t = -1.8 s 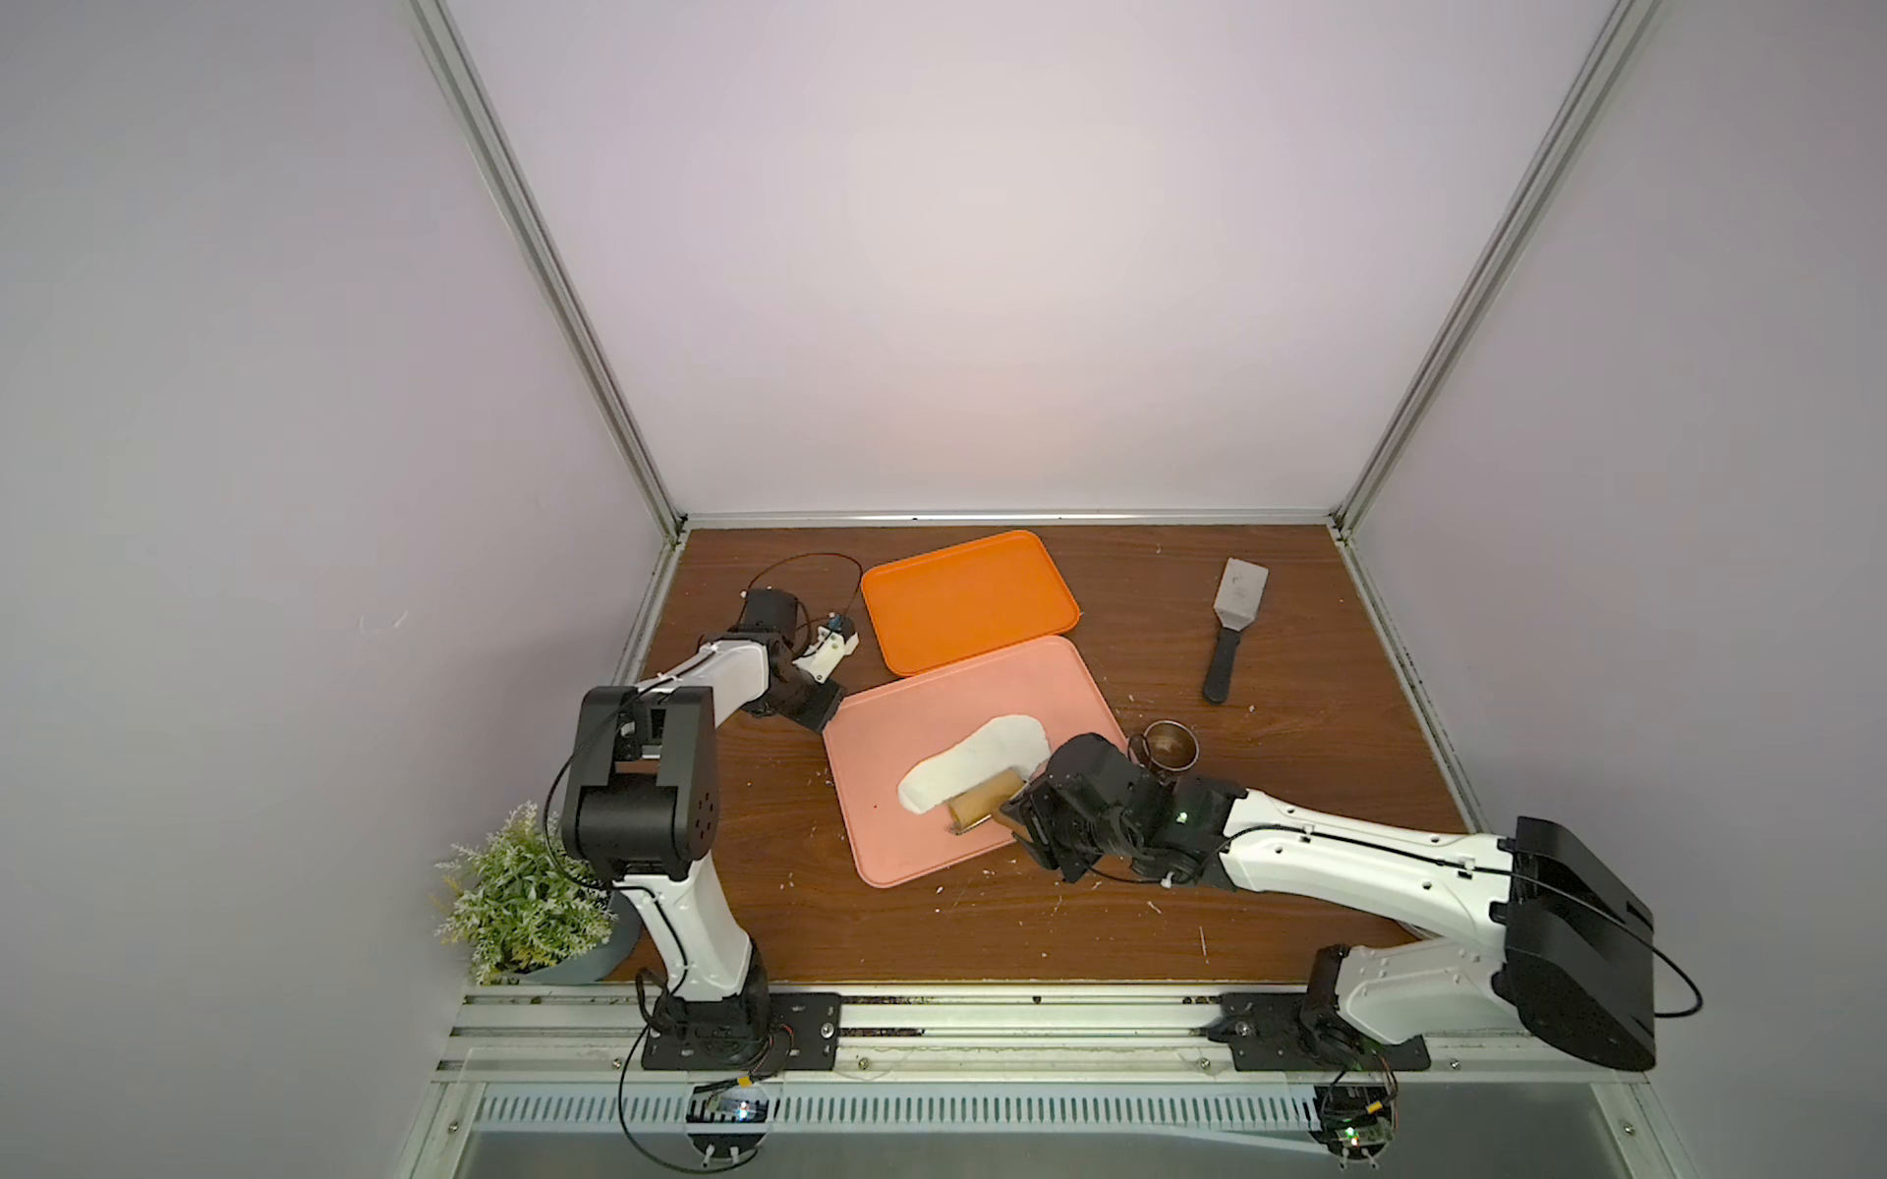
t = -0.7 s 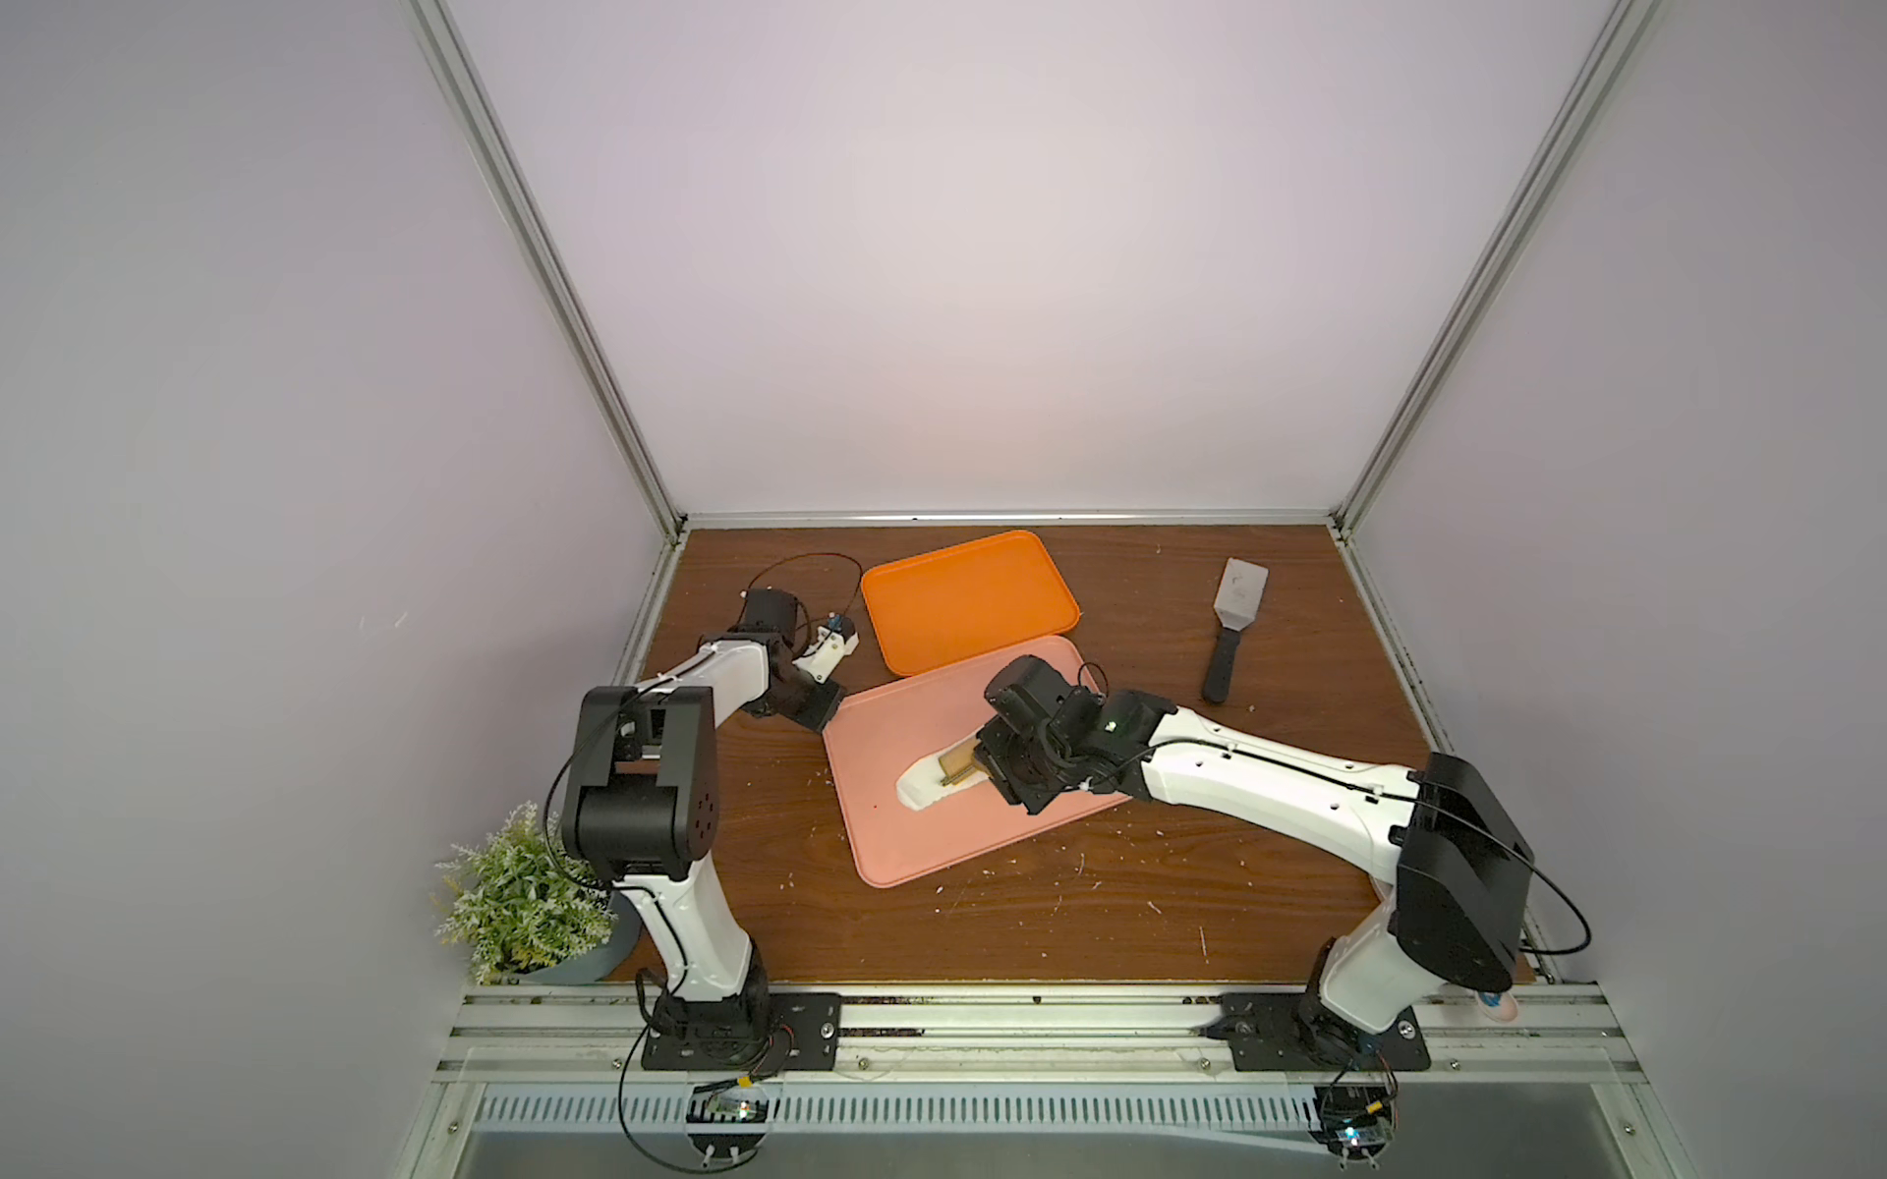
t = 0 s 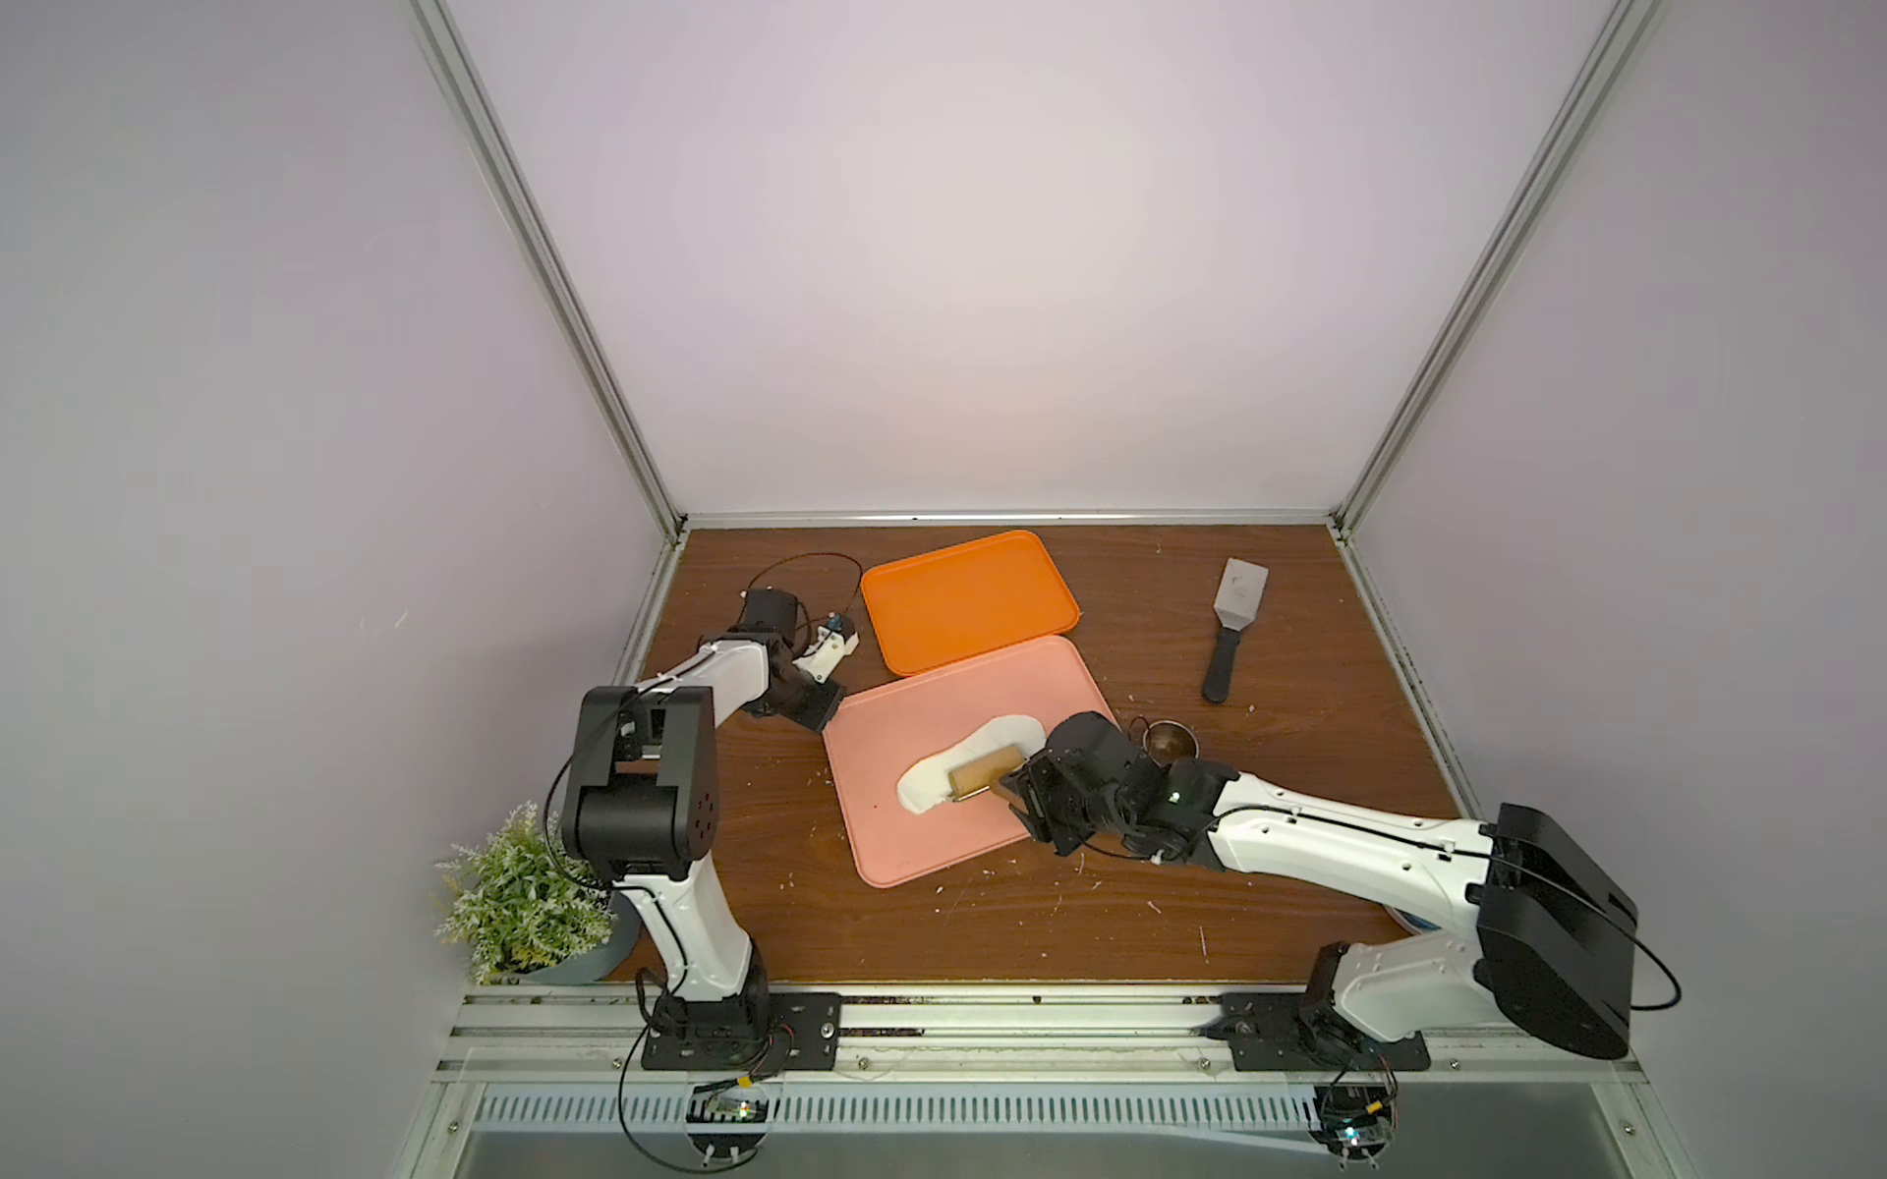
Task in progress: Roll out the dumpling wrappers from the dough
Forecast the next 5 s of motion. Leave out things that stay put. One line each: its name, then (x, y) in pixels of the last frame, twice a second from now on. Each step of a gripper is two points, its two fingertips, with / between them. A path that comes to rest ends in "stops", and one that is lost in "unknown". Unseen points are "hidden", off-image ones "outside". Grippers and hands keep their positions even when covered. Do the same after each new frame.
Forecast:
wooden hand roller: (1000, 787) (1011, 814) (990, 785) (975, 763) (971, 753) (967, 743) (986, 772) (1000, 805) (994, 740) (976, 746) (979, 760)
robot's right gripper: (1006, 803)/(1015, 822) (1014, 802)/(1026, 820) (976, 756)/(989, 773) (978, 770)/(989, 788) (982, 781)/(991, 799) (969, 765)/(978, 783) (990, 785)/(999, 803) (1009, 818)/(1020, 836) (990, 740)/(1004, 756) (956, 742)/(969, 757) (992, 783)/(1002, 801)

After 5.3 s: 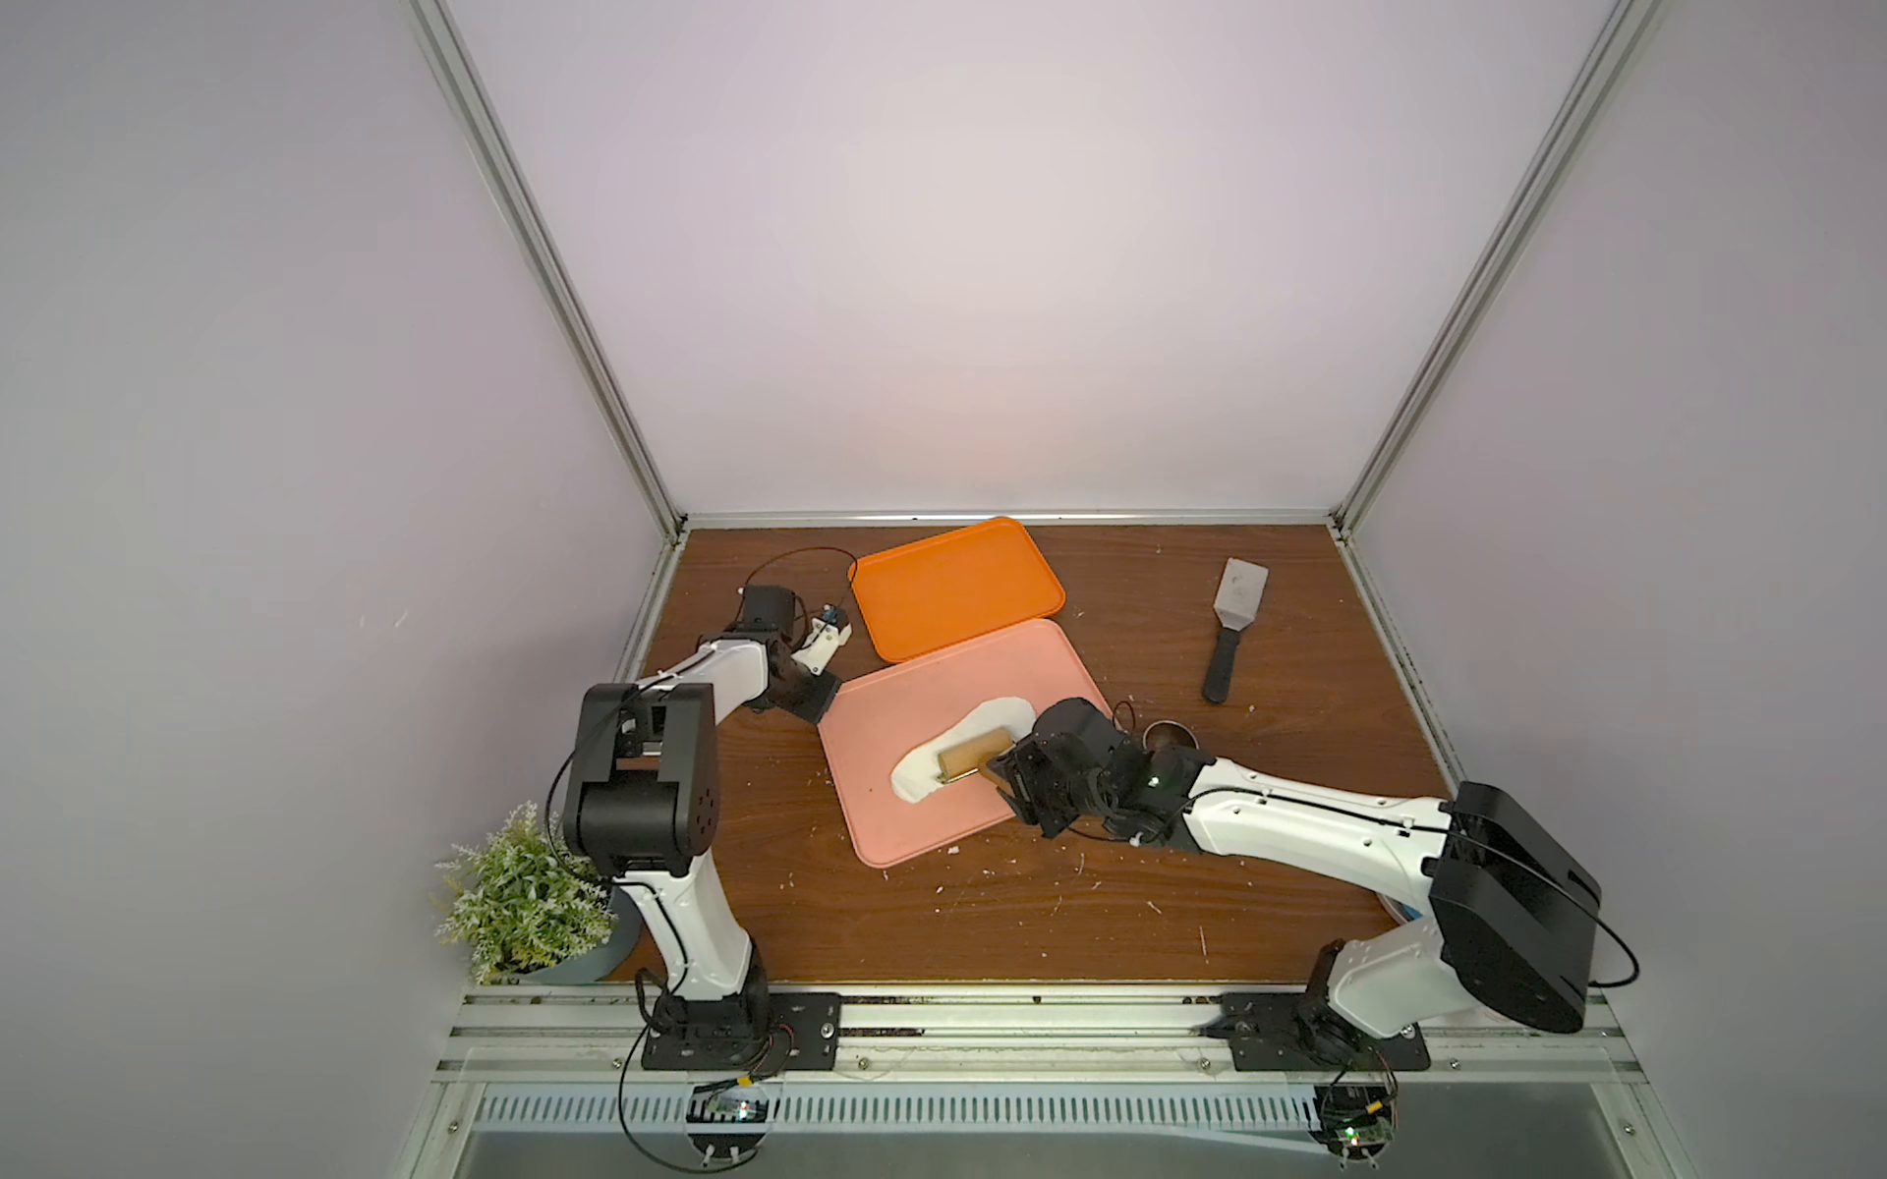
wooden hand roller: (988, 769) (1000, 796) (1005, 805) (985, 766) (975, 761) (1001, 790) (1036, 792) (1117, 742) (1182, 699) (1181, 684) (1181, 664)
robot's left gripper: (827, 697)/(828, 697) (827, 697)/(828, 697) (828, 697)/(829, 698) (828, 697)/(829, 698) (828, 697)/(829, 698) (828, 697)/(828, 698) (828, 697)/(829, 698) (830, 701)/(830, 702) (833, 703)/(833, 703) (850, 691)/(862, 702) (846, 692)/(888, 730)
robot's right gripper: (996, 792)/(1006, 811) (1011, 820)/(1021, 838) (1003, 795)/(1016, 813) (982, 754)/(995, 771) (971, 763)/(983, 779) (1008, 803)/(1019, 821) (1031, 780)/(1046, 796) (1125, 687)/(1138, 703) (1171, 715)/(1186, 729) (1173, 699)/(1187, 713) (1176, 667)/(1187, 682)

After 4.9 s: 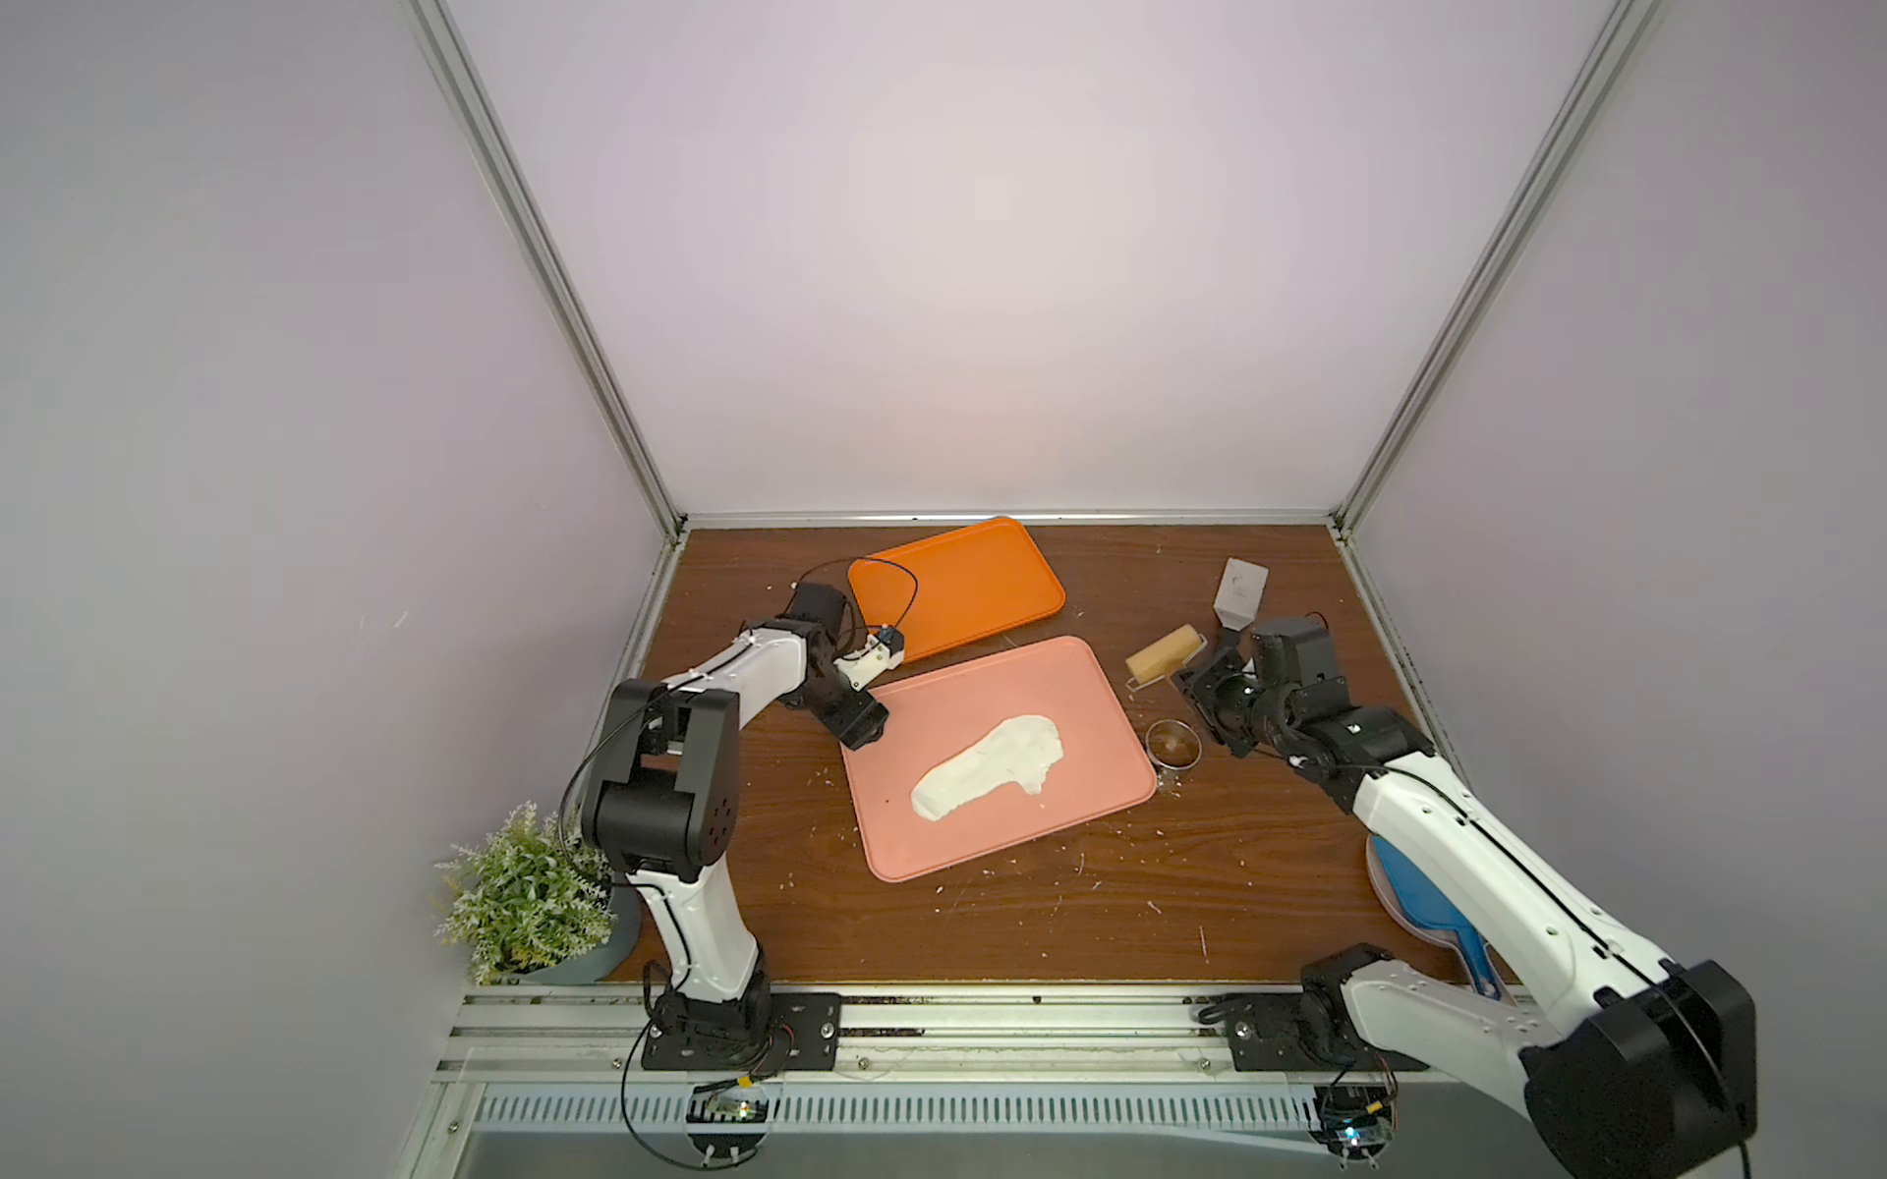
wooden hand roller: (1179, 672) (1188, 631) (1159, 595) (1146, 610) stops
metal ring cutter: (1171, 746) (1171, 746) (1171, 746) (1171, 746) (1171, 746) (1171, 746) (1168, 739) (1168, 737) (1168, 737) (1168, 728) (1113, 685)
robot's left gripper: (849, 696)/(884, 728) (839, 715)/(888, 754) (830, 739)/(882, 778) (830, 740)/(882, 779) (831, 741)/(882, 780) (833, 750)/(881, 784) stops
robot's right gripper: (1174, 676)/(1185, 690) (1179, 630)/(1187, 645) (1147, 589)/(1152, 603) (1135, 620)/(1154, 659) (1154, 629)/(1196, 676) (1183, 736)/(1213, 756) (1189, 763)/(1202, 770) (1189, 754)/(1204, 763) (1185, 740)/(1199, 748) (1190, 740)/(1191, 740) (1160, 678)/(1161, 679)

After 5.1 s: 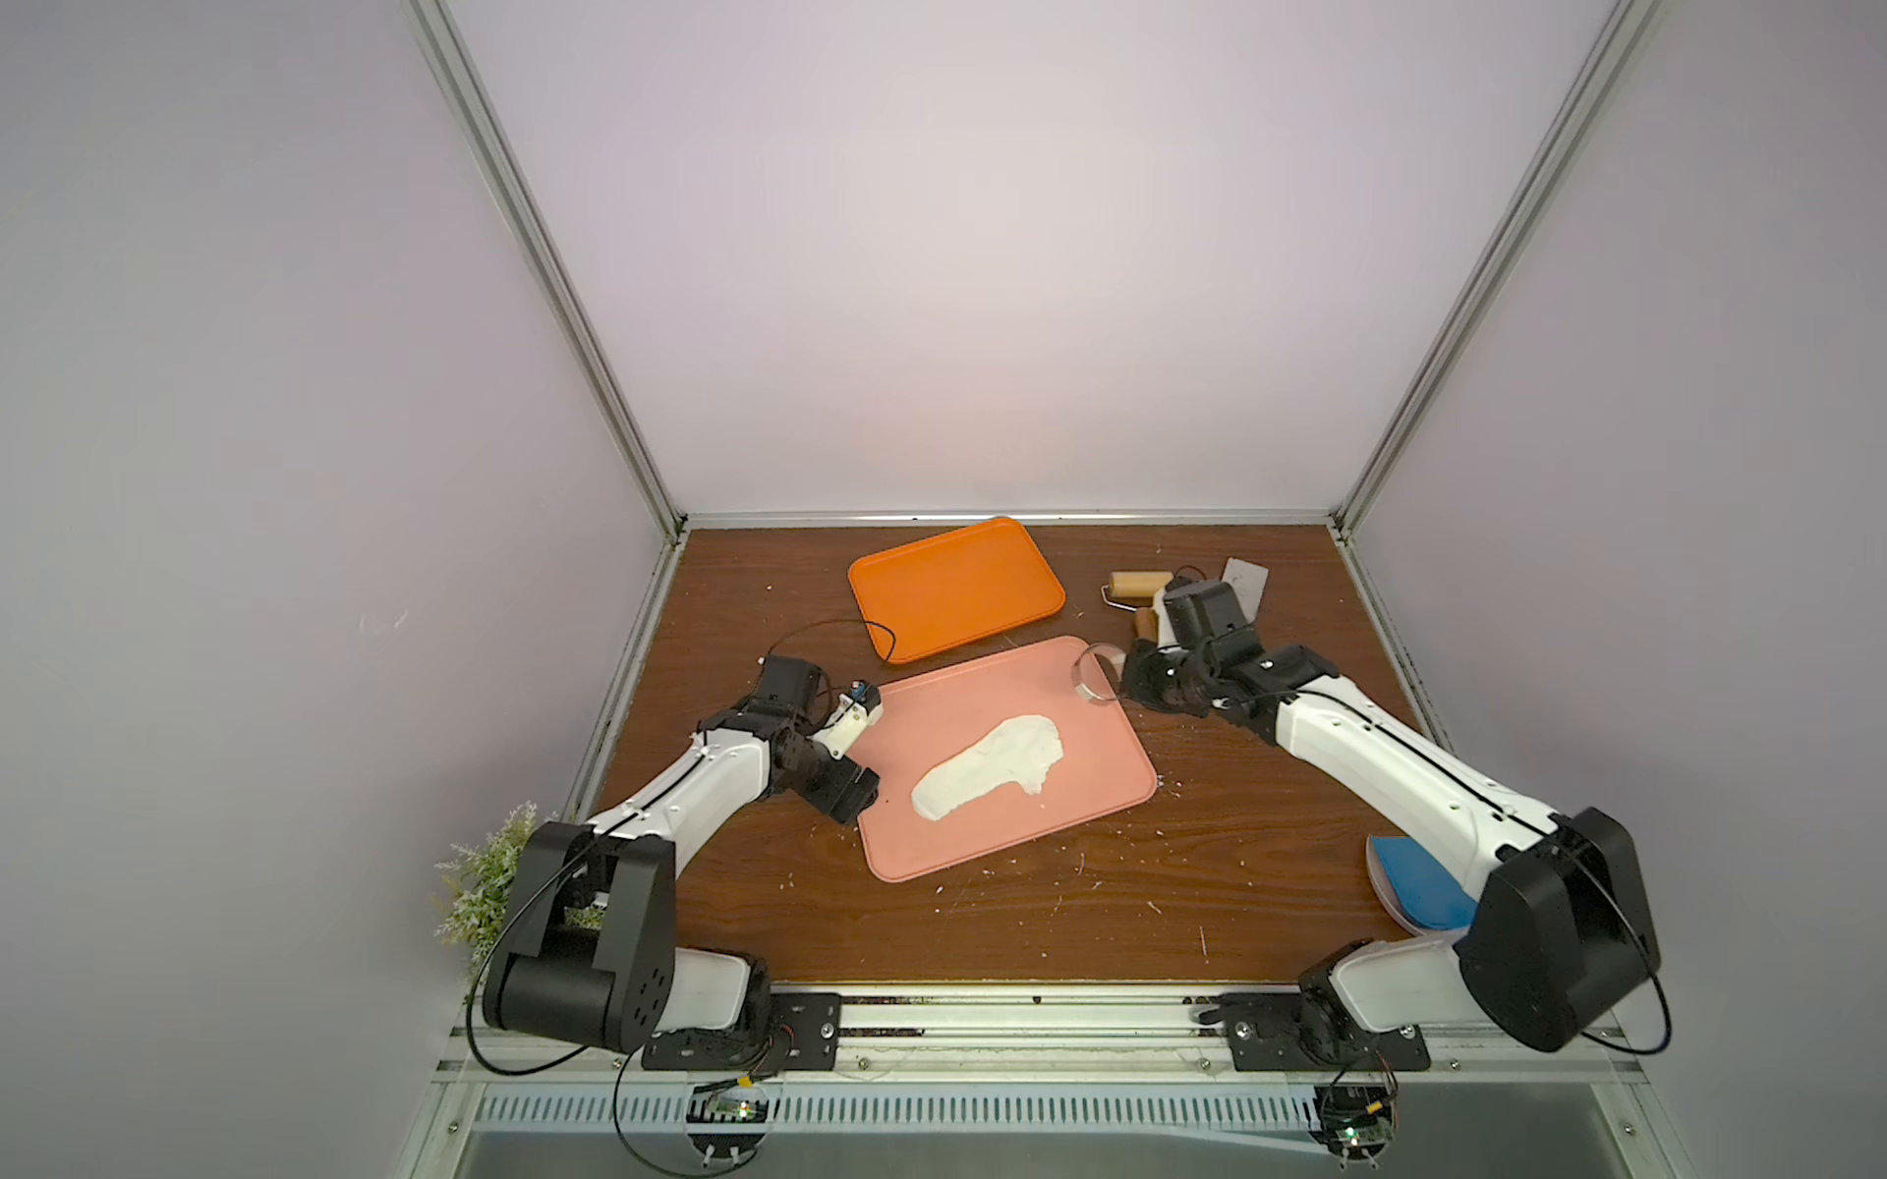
metal ring cutter: (1100, 675) (1019, 732) stops
robot's left gripper: (832, 759)/(879, 792) (830, 758)/(877, 791) (830, 759)/(877, 791) (830, 759)/(877, 791) (830, 758)/(877, 790) (856, 672)/(900, 706) (964, 704)/(987, 726) (987, 704)/(1003, 717) (995, 711)/(1008, 719) stops
robot's right gripper: (1124, 677)/(1125, 677) (1036, 731)/(1037, 731) (1038, 734)/(1039, 733) (1039, 734)/(1040, 734) (1034, 738)/(1045, 737) (1028, 718)/(1049, 717) (1051, 734)/(1067, 735) (1039, 722)/(1053, 724) (1037, 724)/(1048, 727) stops

